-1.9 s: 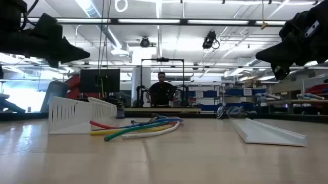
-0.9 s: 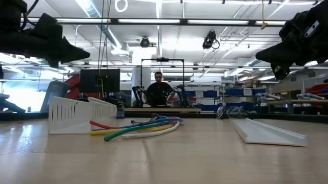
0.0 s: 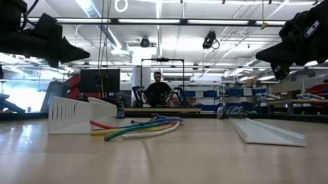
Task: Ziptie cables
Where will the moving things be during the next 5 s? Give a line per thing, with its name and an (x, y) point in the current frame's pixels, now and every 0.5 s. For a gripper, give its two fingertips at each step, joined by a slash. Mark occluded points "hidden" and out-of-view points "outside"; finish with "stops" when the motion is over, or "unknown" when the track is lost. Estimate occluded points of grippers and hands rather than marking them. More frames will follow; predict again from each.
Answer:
robot's left gripper: (90, 56)/(90, 55) (90, 56)/(90, 55) (90, 56)/(90, 55) (90, 56)/(90, 55) (95, 66)/(96, 65) (111, 61)/(112, 60) (139, 60)/(141, 59) (144, 88)/(149, 84) (148, 95)/(157, 90) (147, 99)/(158, 98) (136, 109)/(148, 109)

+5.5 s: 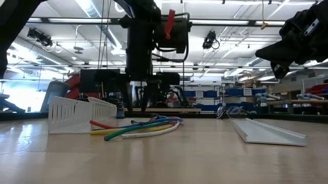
black cable tie: (143, 123) (143, 121) (142, 119) (148, 116) (157, 108) (158, 96) (150, 89) (140, 91) (140, 90) (142, 87) (147, 85)
white slotted cable duct: (81, 116) (81, 116) (81, 116) (86, 113) (92, 110) (89, 113) stops
robot's left gripper: (130, 115)/(141, 115) (132, 132)/(133, 132) (139, 117)/(139, 117) (154, 118)/(154, 118) (182, 95)/(182, 95) (180, 76)/(180, 76) (159, 68)/(159, 68) (150, 72)/(150, 72) (155, 63)/(155, 63) (157, 57)/(157, 57) (157, 54)/(157, 54)
robot's right gripper: (257, 53)/(257, 53) (257, 53)/(257, 53) (257, 52)/(257, 53) (257, 52)/(257, 53) (257, 51)/(257, 51) (256, 49)/(256, 50) (256, 49)/(256, 49) (255, 42)/(255, 42) (242, 61)/(242, 61) (198, 68)/(198, 68) (166, 70)/(167, 72)

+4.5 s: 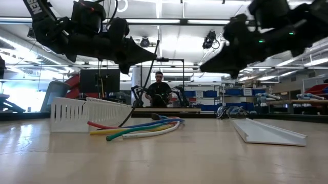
black cable tie: (142, 87) (147, 85) (157, 83) (166, 82) (167, 83) (168, 85) stops
robot's left gripper: (157, 57)/(157, 57) (157, 54)/(157, 54) (163, 57)/(163, 57) (172, 57)/(172, 57) (172, 59)/(172, 58) (170, 58)/(171, 57) (170, 58)/(171, 57) (170, 59)/(171, 57) (171, 58)/(171, 56) (176, 60)/(176, 58) (176, 61)/(176, 57)
robot's right gripper: (198, 68)/(198, 68) (166, 70)/(167, 72) (164, 67)/(165, 70) (165, 69)/(165, 70) (165, 70)/(165, 70) stops

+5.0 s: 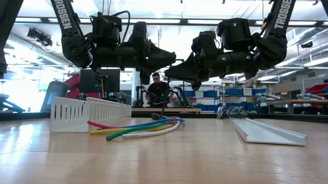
black cable tie: (167, 87) (167, 88) (168, 88) (168, 88) (168, 88) (168, 88) (168, 86) (165, 89) (163, 92) stops
robot's left gripper: (176, 61)/(176, 57) (175, 59)/(176, 53) (175, 61)/(175, 55) (175, 65)/(175, 59) (177, 62)/(178, 55) (177, 61)/(178, 56) (177, 59)/(177, 58) (175, 62)/(175, 62) (173, 67)/(173, 67) stops
robot's right gripper: (165, 73)/(165, 73) (166, 74)/(166, 74) (166, 75)/(166, 75) (166, 75)/(166, 75) (166, 75)/(166, 75) (166, 75)/(166, 75) (166, 75)/(166, 75) (168, 82)/(168, 85) (173, 93)/(172, 93) (168, 96)/(164, 89) (159, 107)/(153, 98)

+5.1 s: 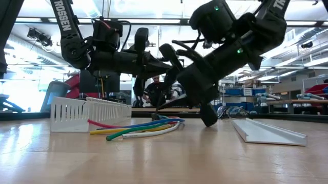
black cable tie: (162, 93) (160, 95) (158, 94) (158, 92) (158, 92) (158, 91) (162, 86) (166, 84) (163, 85) (157, 91) (154, 100)
robot's left gripper: (173, 69)/(173, 69) (171, 70)/(171, 70) (167, 70)/(167, 70) (166, 71)/(166, 71) (166, 72)/(166, 72) (165, 73)/(165, 73) (170, 67)/(170, 67) (173, 65)/(173, 65) (172, 67)/(172, 67) (168, 76)/(168, 76) (168, 77)/(168, 77)
robot's right gripper: (158, 110)/(153, 102) (158, 115)/(153, 106) (153, 112)/(151, 108) (153, 108)/(151, 106) (155, 107)/(154, 104) (154, 105)/(154, 105) (148, 86)/(148, 86) (155, 90)/(155, 90) (157, 91)/(155, 90) (154, 86)/(151, 82) (158, 97)/(155, 92)

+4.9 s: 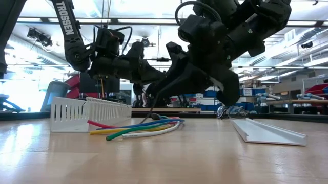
black cable tie: (155, 100) (153, 102) (153, 102) (157, 94) (160, 88) (160, 89) (160, 92) (158, 96) (156, 99) (155, 99) (155, 96)
robot's left gripper: (168, 77)/(168, 77) (168, 77)/(168, 77) (169, 76)/(169, 76) (171, 68)/(171, 68) (173, 66)/(173, 66) (170, 70)/(170, 70) (171, 69)/(171, 69) (171, 72)/(171, 72) stops
robot's right gripper: (159, 95)/(155, 90) (155, 105)/(151, 100) (155, 105)/(152, 100) (152, 106)/(149, 101) (151, 106)/(148, 100) (154, 103)/(151, 97) (154, 104)/(150, 98) (158, 96)/(155, 91) (161, 94)/(158, 89) (156, 100)/(154, 95) (150, 100)/(148, 94)

